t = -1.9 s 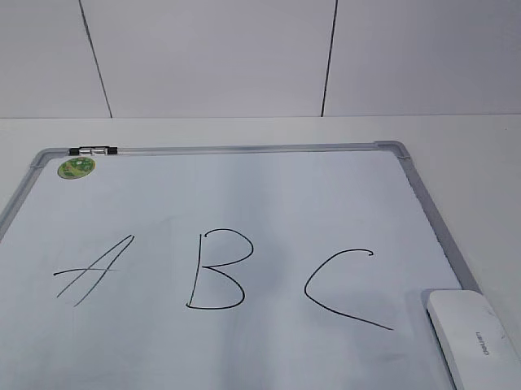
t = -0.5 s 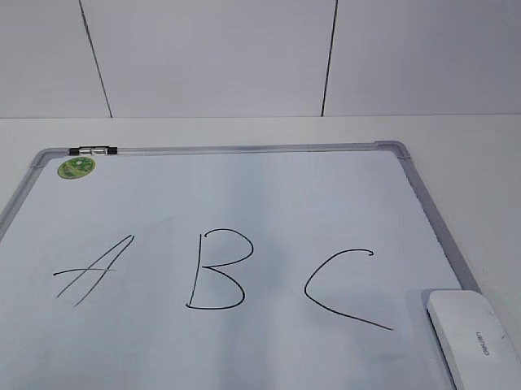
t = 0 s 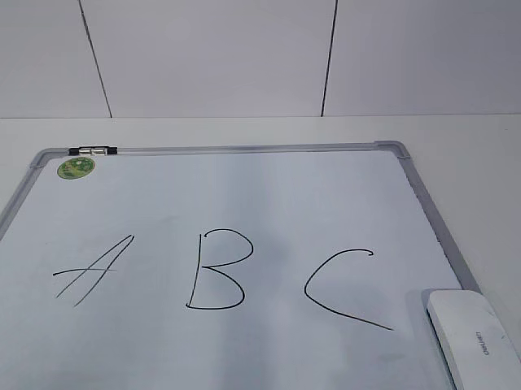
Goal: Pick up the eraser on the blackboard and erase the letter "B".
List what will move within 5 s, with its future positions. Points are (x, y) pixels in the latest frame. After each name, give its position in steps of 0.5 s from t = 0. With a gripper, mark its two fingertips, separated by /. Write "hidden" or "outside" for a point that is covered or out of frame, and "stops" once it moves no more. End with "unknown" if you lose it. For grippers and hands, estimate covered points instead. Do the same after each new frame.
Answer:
robot's left gripper: outside outside outside outside outside/(15, 224) outside/(14, 229) (7, 240)/(25, 240) (8, 236)/(27, 236) (11, 236)/(24, 236) (13, 239)/(25, 239) (15, 239)/(25, 239)

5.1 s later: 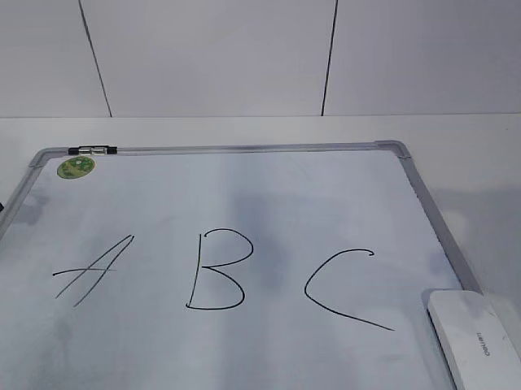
robot's right gripper: outside outside (496, 336)/outside (475, 352)/outside (460, 339)/outside (453, 355)/(516, 354) (446, 358)/(508, 357) (448, 364)/(507, 361) (451, 364)/(505, 361) (453, 365)/(506, 362) (459, 365)/(513, 361)

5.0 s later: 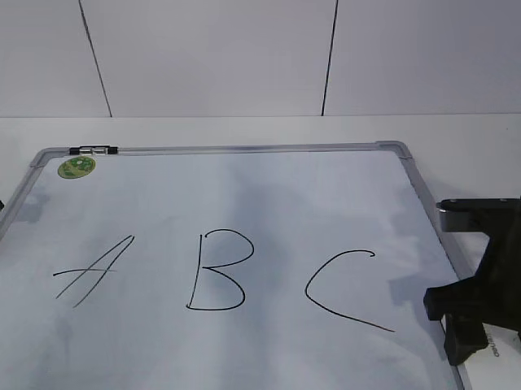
white whiteboard eraser: (488, 352) (436, 285) (383, 218) (300, 219) (249, 284) (217, 305) (212, 310) (209, 304) (236, 266) (256, 250) (231, 264)
robot's right gripper: (459, 365)/(513, 361) (450, 278)/(507, 277) (372, 194)/(425, 192) (262, 209)/(307, 201) (214, 277)/(259, 261) (186, 300)/(230, 281) (178, 311)/(220, 286) (181, 299)/(222, 275) (209, 259)/(248, 243) (231, 243)/(268, 229) (193, 275)/(230, 252)

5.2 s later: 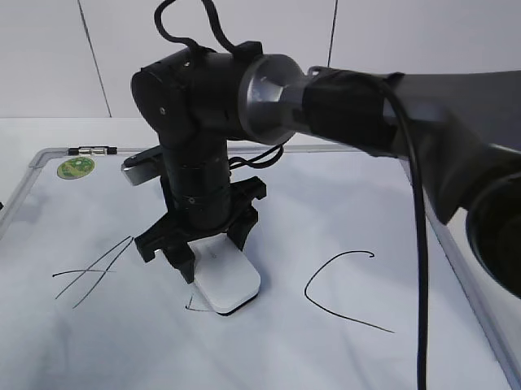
white whiteboard eraser: (219, 271) (240, 237) (218, 255) (196, 273) (181, 286) (187, 304) (198, 300) (209, 291) (227, 278) (206, 306) (208, 308)
robot's right gripper: (188, 270)/(225, 247) (224, 226)/(259, 215) (226, 227)/(260, 212) (163, 273)/(200, 249) (150, 280)/(190, 257) (149, 297)/(192, 273) (130, 342)/(172, 303) (174, 293)/(209, 259) (216, 258)/(250, 233) (175, 301)/(213, 271) (147, 335)/(186, 297)

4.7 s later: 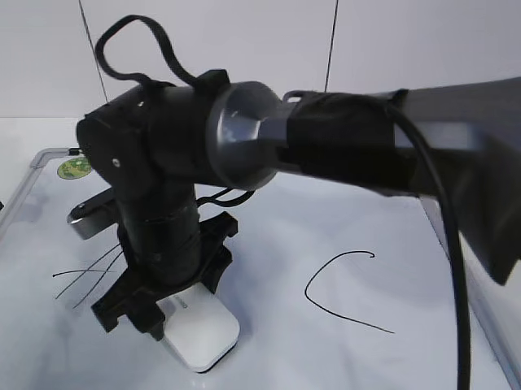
white whiteboard eraser: (193, 322) (216, 300) (239, 278) (262, 256) (226, 287) (260, 253) (263, 200) (320, 168) (401, 157) (428, 181) (427, 199)
robot's right gripper: (156, 322)/(196, 289) (150, 331)/(189, 293) (187, 291)/(223, 261) (233, 252)/(267, 231) (182, 295)/(220, 267) (238, 240)/(273, 224) (230, 185)/(265, 172) (278, 170)/(314, 155) (387, 147)/(430, 141) (400, 179)/(442, 175) (402, 193)/(444, 189)

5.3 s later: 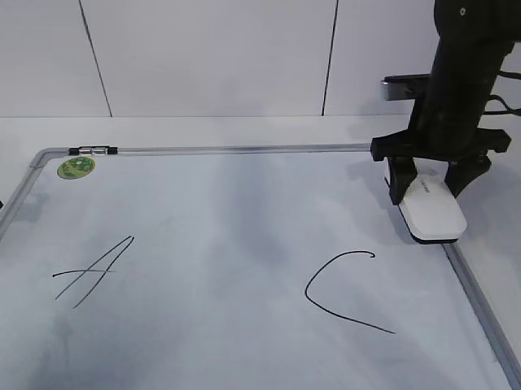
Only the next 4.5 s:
white whiteboard eraser: (427, 202) (427, 221) (430, 236) (426, 234) stops
robot's right gripper: (400, 199)/(442, 196) (401, 218)/(441, 213) (405, 236)/(445, 231) (399, 234)/(440, 230) (398, 233)/(439, 229) (399, 233)/(444, 229) (399, 233)/(444, 229) (396, 233)/(447, 229) (393, 209)/(446, 205) (398, 189)/(447, 186)

